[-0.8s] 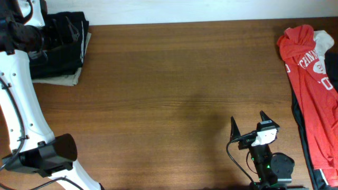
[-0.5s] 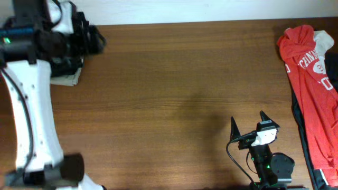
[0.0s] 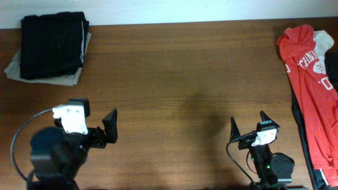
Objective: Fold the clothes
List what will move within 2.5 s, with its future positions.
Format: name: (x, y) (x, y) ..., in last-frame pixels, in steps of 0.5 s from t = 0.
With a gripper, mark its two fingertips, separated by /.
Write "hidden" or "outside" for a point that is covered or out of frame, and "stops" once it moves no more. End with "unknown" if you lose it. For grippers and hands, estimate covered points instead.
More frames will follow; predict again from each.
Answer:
robot's left gripper: (83, 107)/(115, 108) (85, 116)/(114, 116) (82, 122)/(110, 120) stops

